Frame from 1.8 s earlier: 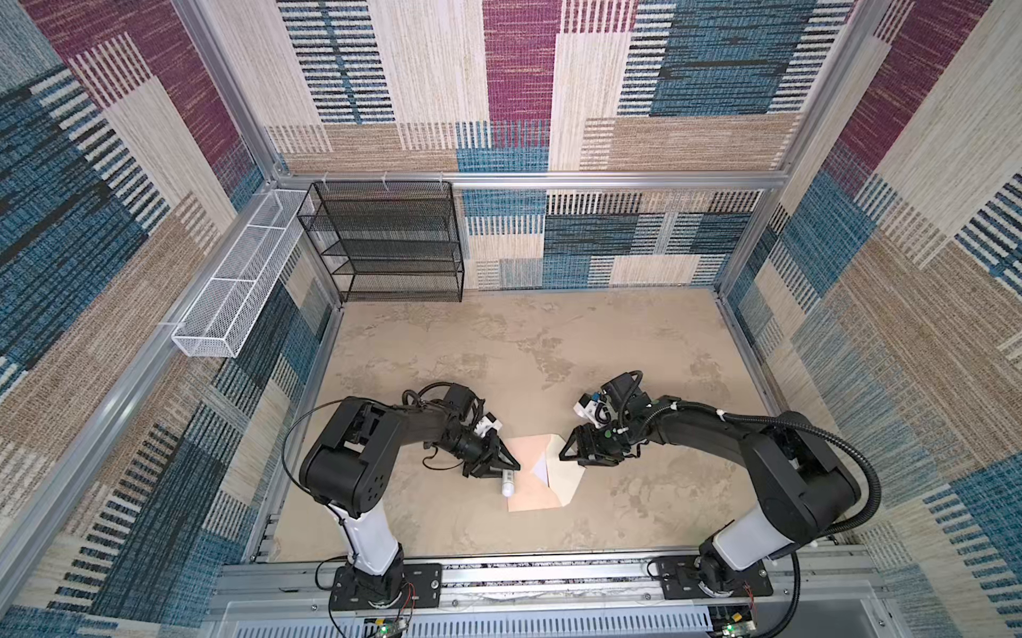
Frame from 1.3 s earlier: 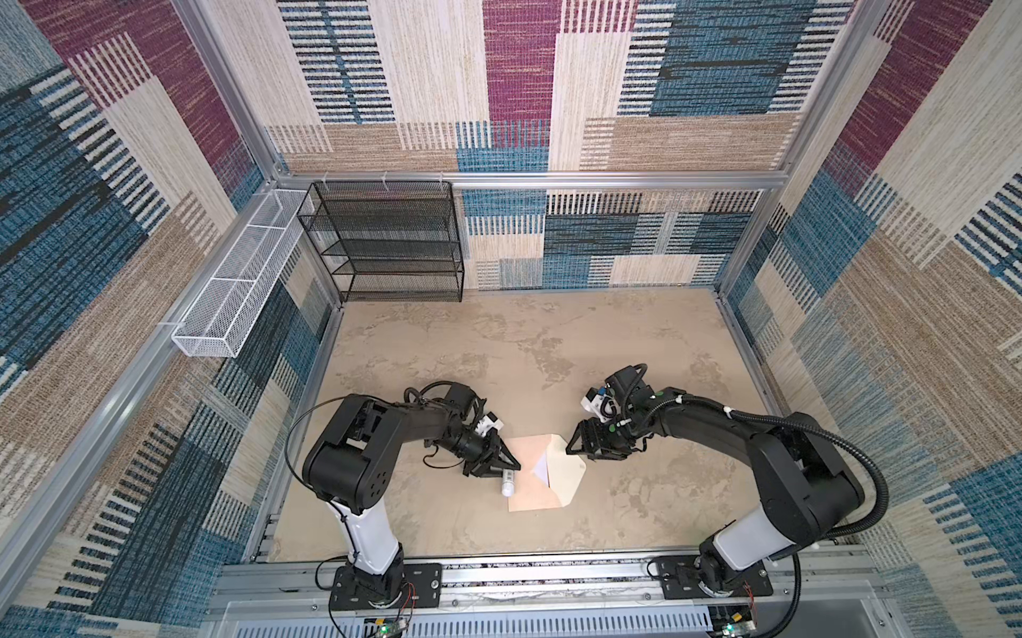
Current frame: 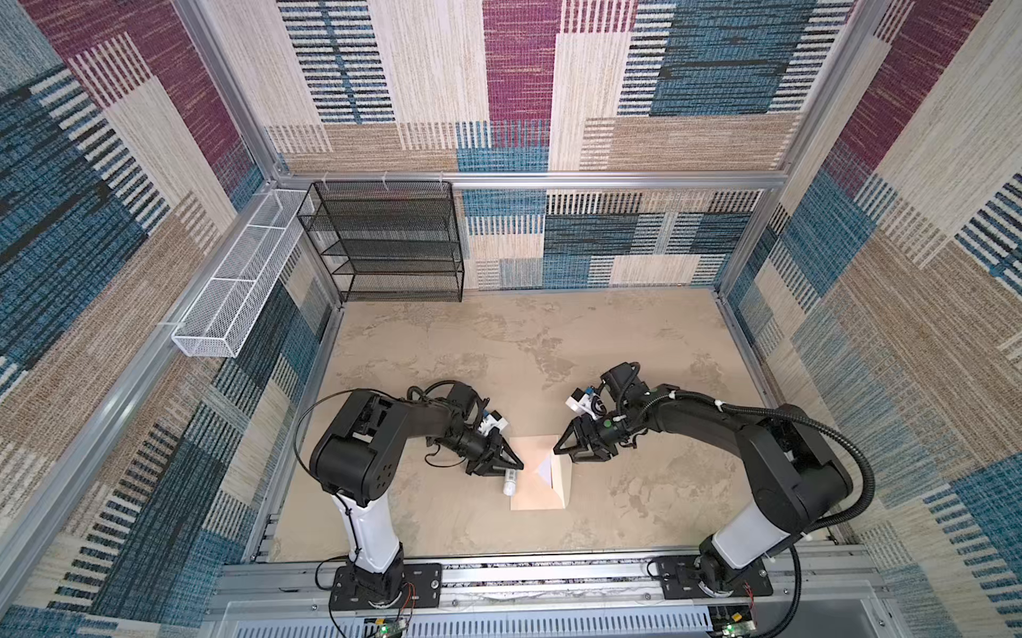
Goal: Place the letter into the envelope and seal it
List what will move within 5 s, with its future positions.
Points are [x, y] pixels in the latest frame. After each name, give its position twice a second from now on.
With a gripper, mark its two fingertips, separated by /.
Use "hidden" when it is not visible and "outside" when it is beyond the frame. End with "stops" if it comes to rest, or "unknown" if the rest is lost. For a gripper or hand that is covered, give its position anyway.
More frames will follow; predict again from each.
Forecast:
robot's right gripper: [555, 452]/[568, 460] [548, 465]/[555, 469] [548, 467]/[554, 470] [550, 466]/[555, 468] [547, 461]/[552, 461] [544, 468]/[548, 467] [542, 471]/[545, 470] [542, 474]/[545, 473] stops

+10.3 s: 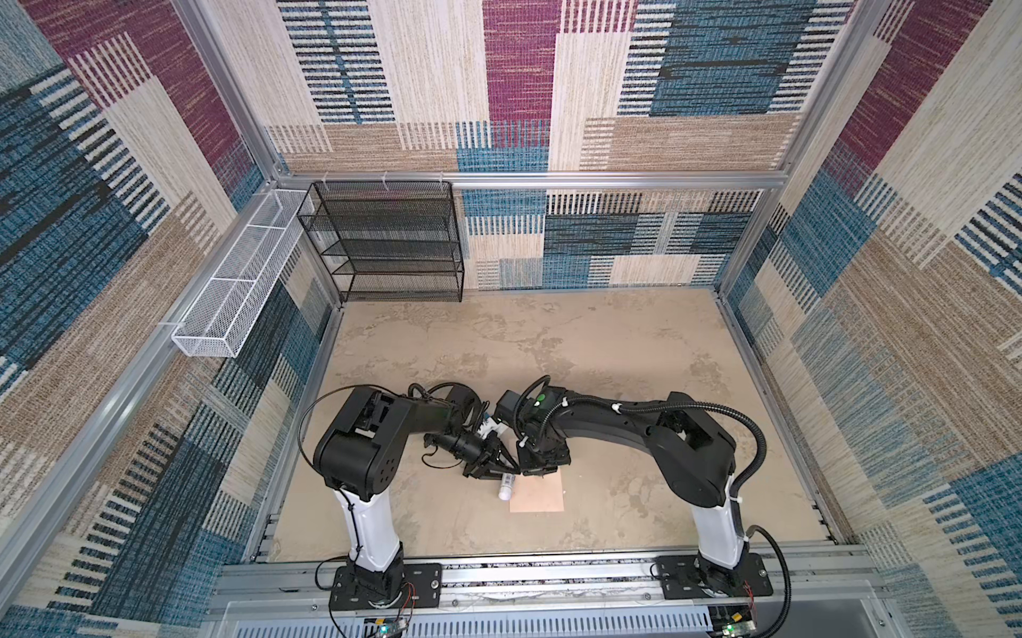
white glue stick: [506, 483] [506, 483] [506, 475] [506, 467] [515, 387] [535, 324] [546, 314] stops
robot's left gripper: [513, 480]/[519, 475] [513, 480]/[519, 475] [514, 479]/[519, 475] [513, 461]/[519, 457] [520, 377]/[526, 374] [544, 304]/[550, 302] [548, 304]/[555, 303] [549, 303]/[556, 303] [551, 304]/[558, 304] [554, 304]/[560, 305] [567, 299]/[569, 300]
robot's right gripper: [540, 474]/[542, 474] [537, 477]/[542, 476] [528, 472]/[540, 471] [535, 429]/[550, 427] [562, 382]/[579, 377] [549, 368]/[569, 355] [546, 353]/[568, 339] [542, 339]/[559, 329] [545, 337]/[554, 331] [543, 338]/[551, 333] [553, 337]/[556, 333]

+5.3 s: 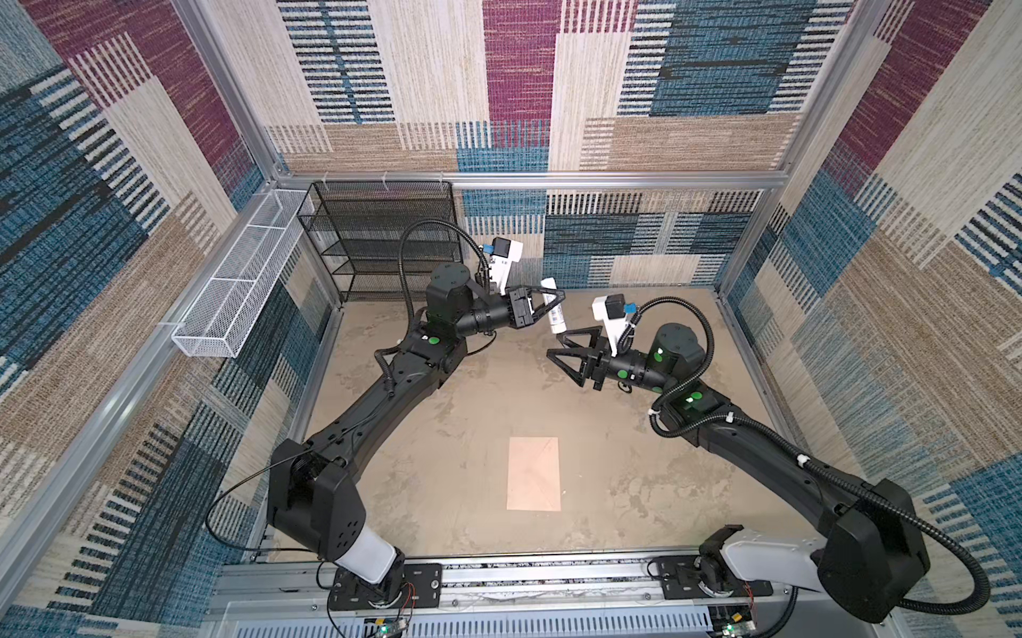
white glue stick: [552, 306] [535, 301] [535, 308] [534, 308] [540, 318] [546, 331] [535, 315] [527, 311] [533, 309] [540, 308] [541, 306]
robot's left gripper: [557, 293]/[561, 293] [536, 293]/[544, 293] [535, 297]/[543, 297] [535, 298]/[544, 298] [547, 309]/[552, 309] [554, 320]/[557, 322] [536, 298]/[543, 298] [529, 303]/[536, 303] [538, 295]/[542, 295] [547, 297]/[549, 299] [549, 296]/[552, 298]
robot's right gripper: [547, 354]/[557, 338] [536, 345]/[555, 330] [532, 331]/[546, 321] [533, 330]/[542, 324] [539, 344]/[546, 338] [542, 360]/[545, 351] [526, 363]/[542, 344] [534, 343]/[551, 329] [549, 346]/[558, 333] [542, 346]/[544, 336] [545, 344]/[546, 334]

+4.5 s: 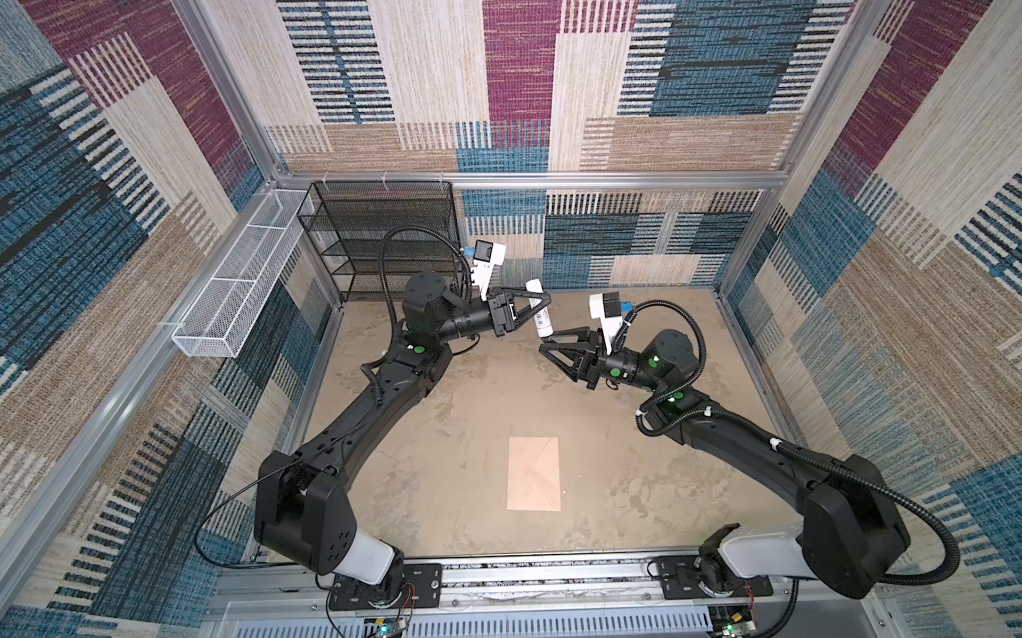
white glue stick: [540, 308] [541, 306] [542, 307] [546, 311] [546, 307] [545, 294] [536, 287] [518, 293] [534, 293] [542, 296] [543, 293]
robot's left gripper: [547, 297]/[549, 299] [549, 296]/[552, 298] [550, 295]/[553, 297] [554, 302]/[556, 304] [554, 299]/[557, 301] [552, 287]/[559, 288] [545, 280]/[554, 280] [523, 278]/[528, 277] [539, 279]/[541, 279] [548, 285]/[550, 286] [548, 287]/[550, 289]
robot's right gripper: [542, 346]/[544, 336] [545, 344]/[546, 334] [546, 344]/[547, 332] [548, 335]/[550, 326] [547, 335]/[548, 330] [541, 320]/[546, 316] [538, 309]/[549, 305] [542, 342]/[558, 333] [545, 325]/[547, 317] stops

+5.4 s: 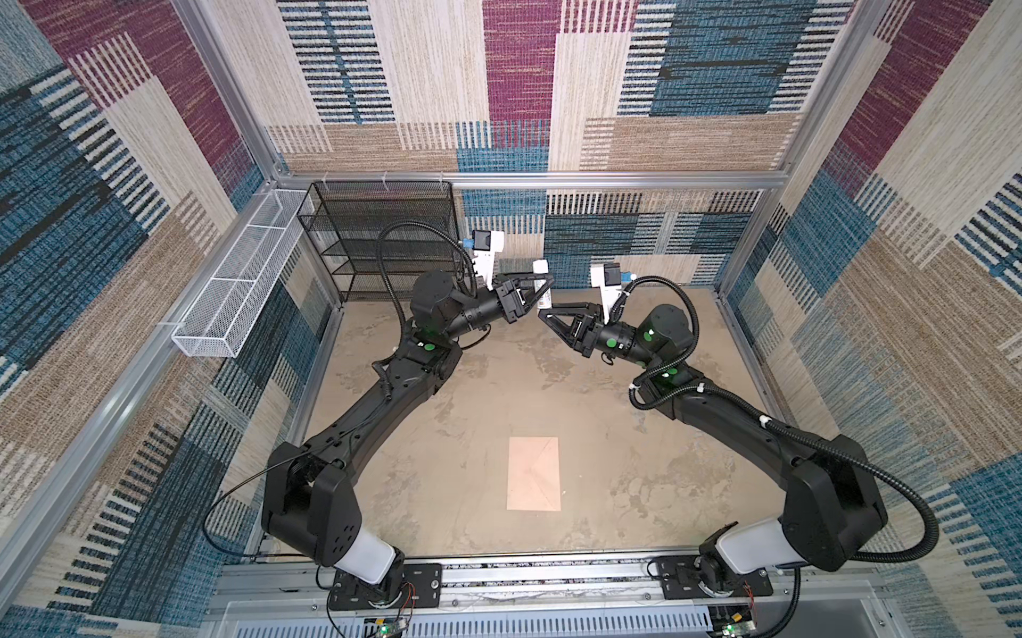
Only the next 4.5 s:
white glue stick: [543, 286] [535, 271] [524, 289] [531, 283] [535, 281] [540, 280] [541, 276] [530, 280] [528, 289] [516, 286]
robot's left gripper: [551, 277]/[555, 279] [541, 264]/[549, 264] [526, 277]/[533, 276] [536, 270]/[539, 269] [544, 270]/[546, 271] [548, 272]/[549, 273] [549, 265]/[553, 266] [535, 272]/[542, 271] [533, 280]/[541, 279] [522, 280]/[528, 279]
robot's right gripper: [539, 312]/[540, 309] [528, 295]/[537, 291] [536, 320]/[555, 311] [542, 322]/[548, 314] [536, 311]/[537, 306] [536, 312]/[537, 308] [535, 301]/[538, 299] [525, 305]/[533, 302] [528, 314]/[538, 308] [545, 324]/[563, 312]

